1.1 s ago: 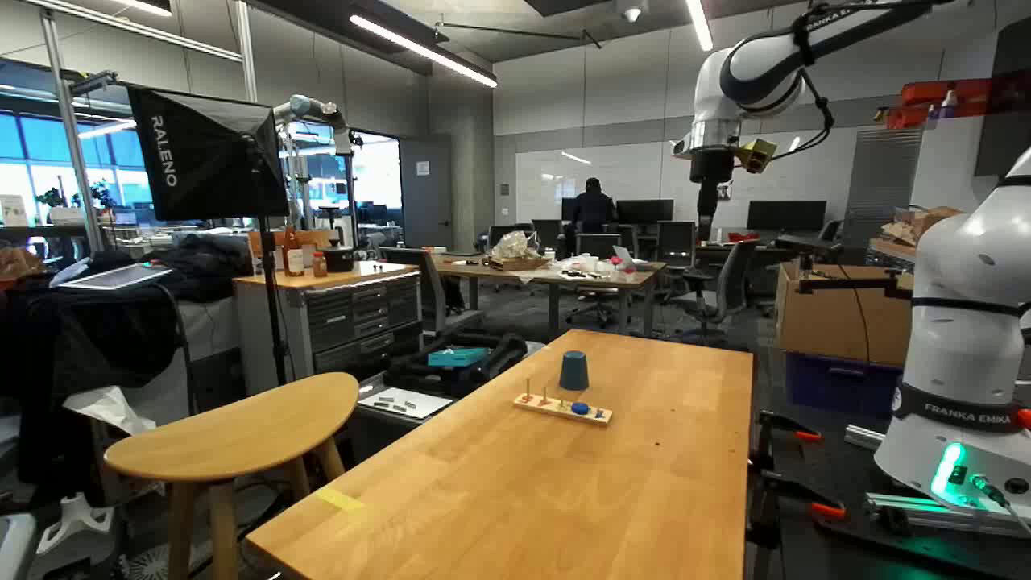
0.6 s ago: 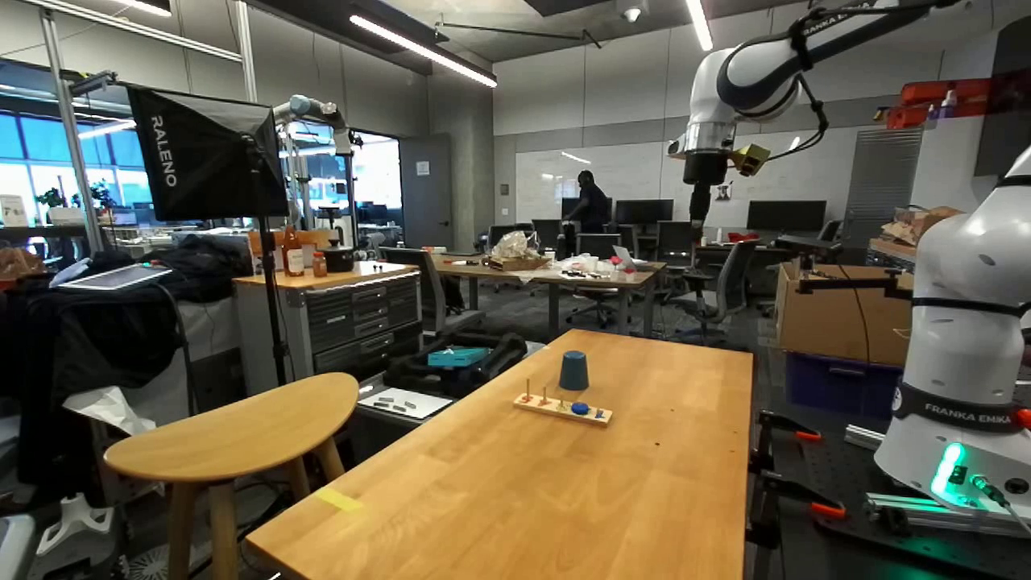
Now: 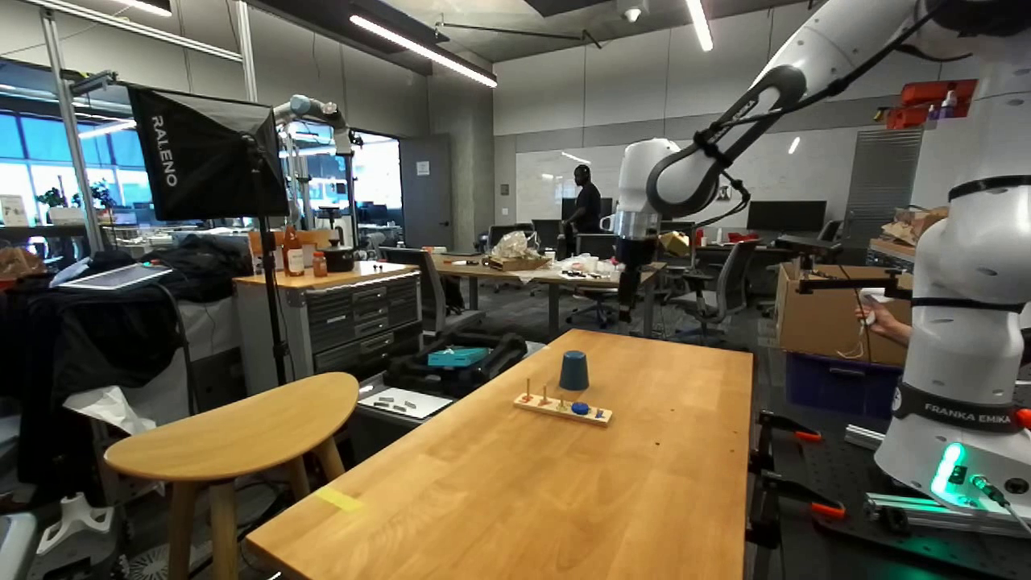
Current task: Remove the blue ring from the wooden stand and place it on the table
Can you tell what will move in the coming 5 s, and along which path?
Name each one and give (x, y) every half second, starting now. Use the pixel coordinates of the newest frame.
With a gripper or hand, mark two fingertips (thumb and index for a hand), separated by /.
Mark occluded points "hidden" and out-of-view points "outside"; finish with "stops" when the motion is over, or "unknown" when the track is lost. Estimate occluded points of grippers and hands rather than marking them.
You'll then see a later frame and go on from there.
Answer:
blue ring: (580, 408) (580, 408) (580, 408) (580, 408) (580, 408) (580, 408) (580, 408) (580, 408) (578, 406) (576, 389) (572, 368)
human hand: (872, 303)/(860, 314) (860, 314)/(843, 318) (859, 318)/(841, 323) (857, 321)/(841, 326) (852, 322)/(834, 327) (849, 321)/(833, 326) (847, 323)/(831, 329) (846, 327)/(828, 332) (846, 327)/(828, 333) (858, 330)/(840, 336) (871, 333)/(854, 338)
gripper: (631, 306)/(626, 318) (606, 342)/(597, 356) (593, 367)/(586, 382) (596, 385)/(590, 402) (593, 396)/(587, 414) (589, 399)/(582, 417) (586, 401)/(581, 414) (587, 392)/(578, 410) (585, 403)/(581, 413) (581, 400)/(577, 409) (573, 367)/(568, 375)

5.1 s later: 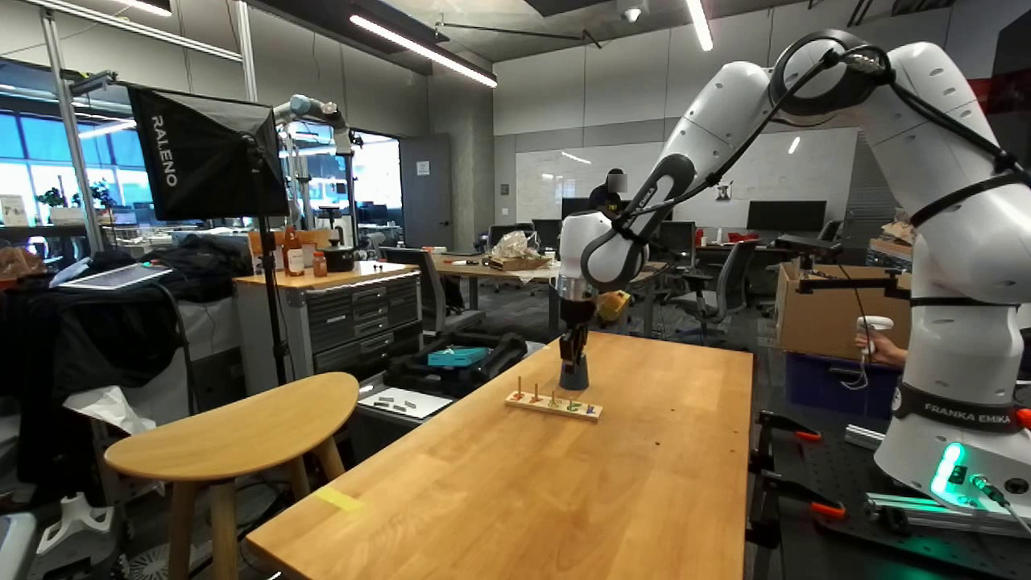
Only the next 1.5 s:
blue ring: (572, 366) (595, 381) (603, 396) (603, 396)
human hand: (873, 333)/(855, 338) (871, 341)/(854, 347) (886, 292)/(872, 296) outside
gripper: (575, 365)/(570, 372) (601, 378)/(595, 386) (603, 380)/(594, 394) (590, 314)/(579, 327)

